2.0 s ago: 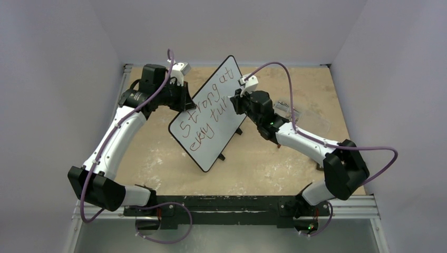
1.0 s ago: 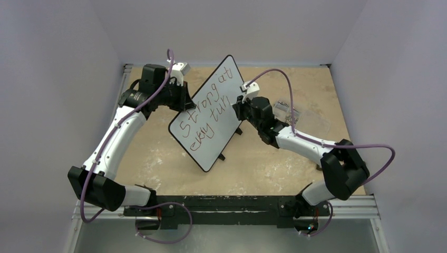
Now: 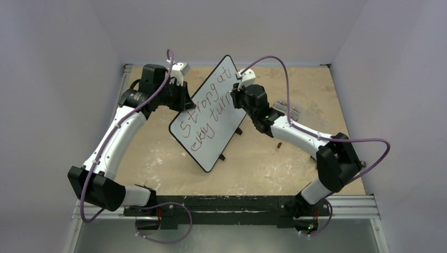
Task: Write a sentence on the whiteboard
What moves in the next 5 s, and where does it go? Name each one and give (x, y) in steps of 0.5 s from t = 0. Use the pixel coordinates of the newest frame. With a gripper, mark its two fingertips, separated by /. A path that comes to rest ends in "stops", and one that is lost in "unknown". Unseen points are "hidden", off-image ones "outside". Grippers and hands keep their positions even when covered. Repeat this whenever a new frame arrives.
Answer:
white marker pen: (240, 97) (241, 97) (242, 100) (245, 104) (249, 103) (249, 102) (261, 100) (265, 106) stops
robot's left gripper: (194, 105)/(195, 106) (193, 105)/(195, 106) (193, 105)/(195, 106) (194, 105)/(195, 106) (194, 105)/(195, 106) (194, 105)/(195, 106) (193, 106)/(194, 107) (190, 107)/(191, 107) (184, 108)/(187, 109) (175, 114)/(181, 115) (170, 116)/(179, 118)
robot's right gripper: (232, 93)/(233, 92) (233, 94)/(235, 93) (236, 100)/(237, 100) (239, 101)/(240, 101) (243, 100)/(245, 99) (242, 99)/(243, 99) (254, 94)/(256, 94) (259, 101)/(260, 101) stops

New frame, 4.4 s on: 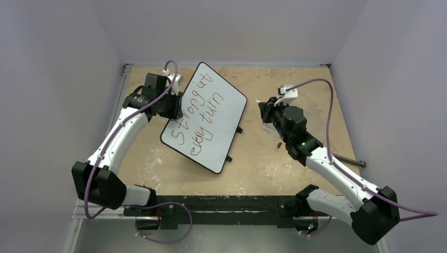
white marker pen: (267, 108) (268, 107) (269, 106) (275, 95) (285, 83) (296, 81) (299, 84) (298, 86) stops
robot's left gripper: (175, 114)/(181, 115) (170, 116)/(179, 118) (166, 114)/(180, 118) (170, 112)/(190, 120) (213, 121)/(227, 130) (255, 129)/(263, 138) (270, 137)/(275, 145) (277, 139)/(281, 147) (279, 141)/(283, 148) (280, 142)/(283, 148) (281, 144)/(282, 146)
robot's right gripper: (261, 103)/(263, 102) (261, 102)/(263, 102) (261, 103)/(263, 102) (267, 91)/(269, 91) (279, 77)/(280, 77) (292, 74)/(294, 74) (293, 78)/(295, 78) (294, 79)/(296, 80) stops

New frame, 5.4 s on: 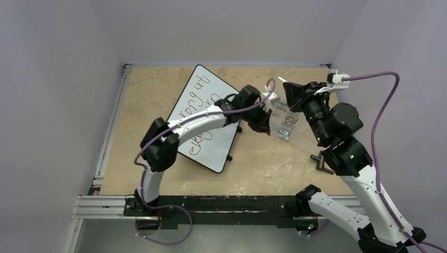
white marker pen: (293, 87) (276, 90) (262, 93) (249, 95) (239, 94) (234, 89) (233, 86) (231, 85) stops
red marker cap: hidden (233, 96) (217, 93) (208, 86) (206, 82) stops
robot's left gripper: (269, 130)/(270, 131) (236, 94)/(237, 94) (212, 86)/(213, 87) (206, 85)/(207, 85) (202, 78)/(202, 78) stops
robot's right gripper: (287, 82)/(289, 82) (271, 85)/(272, 84) (256, 89)/(256, 88) (243, 94)/(243, 94) (230, 92)/(231, 91) (230, 87)/(230, 86) (226, 84)/(226, 83) stops

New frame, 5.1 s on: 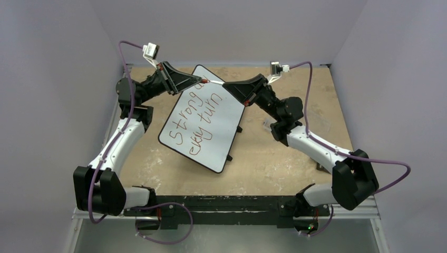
white marker pen: (229, 85) (229, 85) (228, 85) (227, 84) (225, 84) (222, 83) (220, 81) (219, 80) (215, 77) (211, 68) (211, 64)
red marker cap: (204, 81) (204, 80) (204, 80) (204, 80) (204, 80) (204, 80) (203, 79) (203, 78) (199, 74) (194, 66) (195, 63)
robot's left gripper: (200, 78)/(200, 78) (200, 78)/(200, 78) (200, 77)/(200, 78) (200, 78)/(200, 78) (200, 77)/(200, 77) (200, 77)/(200, 77) (201, 76)/(201, 77) (200, 75)/(200, 76) (198, 73)/(197, 73) (194, 64)/(194, 64) (194, 62)/(194, 62)
robot's right gripper: (224, 83)/(224, 83) (223, 83)/(223, 83) (223, 83)/(223, 83) (223, 83)/(223, 83) (221, 82)/(221, 82) (216, 81)/(216, 81) (212, 80)/(212, 80) (210, 80)/(210, 79) (207, 77)/(207, 77) (200, 68)/(200, 68) (200, 65)/(200, 65)

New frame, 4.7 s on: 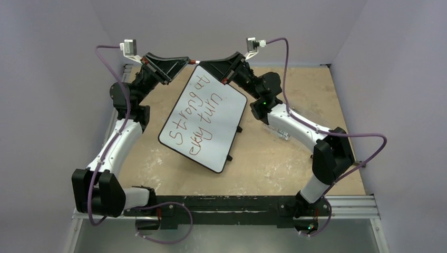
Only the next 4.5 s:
white marker pen: (209, 64) (212, 64) (214, 70) (211, 83) (216, 86) (237, 96) (255, 124) (258, 144) (255, 151) (251, 156)
red marker cap: (192, 62) (197, 63) hidden hidden (205, 82) (223, 92) (244, 120) (247, 141) (244, 146) (241, 149)
robot's left gripper: (192, 61)/(192, 62) (197, 62)/(197, 63) (201, 64)/(201, 65) (211, 75)/(209, 79) (215, 83)/(210, 88) (209, 84)/(210, 87) (190, 91)/(204, 90) (184, 93)/(200, 91) stops
robot's right gripper: (198, 65)/(198, 65) (202, 66)/(203, 65) (206, 68)/(206, 67) (198, 84)/(199, 83) (210, 83)/(211, 83) (234, 84)/(235, 84) (251, 123)/(252, 124) (253, 141)/(255, 141) (248, 142)/(261, 145) (246, 138)/(265, 140)

